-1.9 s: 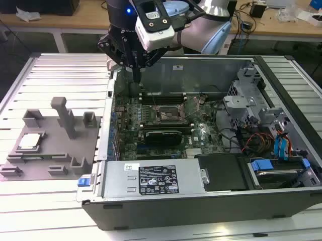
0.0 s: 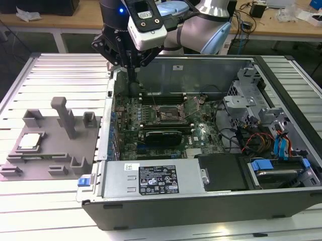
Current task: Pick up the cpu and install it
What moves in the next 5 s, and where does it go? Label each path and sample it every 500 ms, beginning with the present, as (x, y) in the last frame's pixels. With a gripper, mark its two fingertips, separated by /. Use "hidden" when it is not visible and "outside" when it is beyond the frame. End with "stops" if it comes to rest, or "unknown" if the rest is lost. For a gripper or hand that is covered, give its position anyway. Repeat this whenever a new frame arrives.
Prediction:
gripper: (133, 81)/(133, 81) (131, 81)/(130, 81) (128, 81)/(128, 81) (125, 81)/(125, 81) (122, 80)/(122, 80) (119, 80)/(118, 80) (115, 80)/(115, 80) (111, 80)/(111, 80) (106, 79)/(106, 79) (103, 79)/(102, 79) (99, 79)/(99, 79)

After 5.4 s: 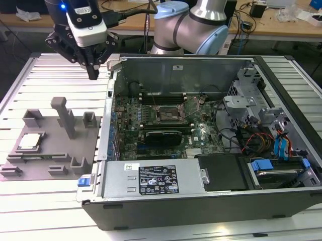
gripper: (95, 79)/(95, 79) (90, 78)/(90, 78) (86, 78)/(86, 78) (82, 78)/(81, 78) (79, 77)/(79, 77) (75, 77)/(75, 77) (71, 77)/(71, 77) (65, 78)/(65, 78) (60, 78)/(60, 78) (56, 78)/(55, 78) (52, 78)/(52, 78)

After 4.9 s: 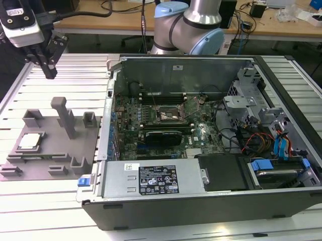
gripper: (53, 78)/(53, 78) (49, 78)/(49, 78) (45, 78)/(45, 78) (41, 79)/(41, 79) (35, 81)/(35, 81) (34, 84)/(33, 84) (33, 87)/(32, 87) (32, 93)/(31, 93) (31, 97)/(31, 97) (30, 100)/(29, 100) (28, 104)/(27, 104)

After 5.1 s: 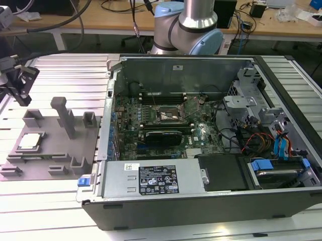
gripper: (27, 105)/(27, 105) (27, 105)/(27, 105) (27, 105)/(27, 105) (27, 105)/(27, 105) (27, 107)/(27, 107) (27, 108)/(26, 108) (27, 110)/(26, 110) (27, 111)/(27, 111) (28, 114)/(28, 114) (27, 116)/(27, 116) (24, 117)/(24, 117)

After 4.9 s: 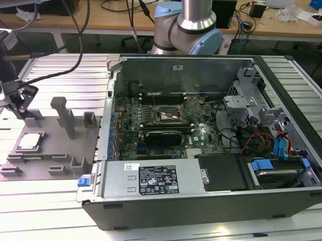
gripper: (25, 117)/(24, 117) (24, 120)/(24, 120) (25, 120)/(24, 120) (25, 121)/(25, 121) (25, 123)/(25, 123) (25, 125)/(25, 125) (25, 126)/(25, 126) (25, 128)/(25, 128) (26, 129)/(26, 129) (27, 131)/(27, 131) (26, 133)/(26, 133)

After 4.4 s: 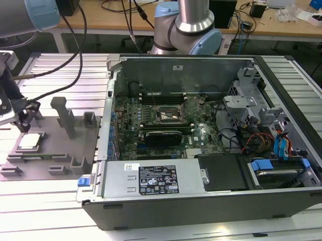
gripper: (27, 131)/(27, 131) (27, 133)/(26, 133) (26, 135)/(26, 135) (26, 138)/(26, 138) (27, 139)/(27, 139) (28, 140)/(28, 140) (30, 140)/(26, 140) (34, 140)/(22, 140) (39, 139)/(16, 139) (40, 140)/(18, 141) (42, 140)/(20, 141)

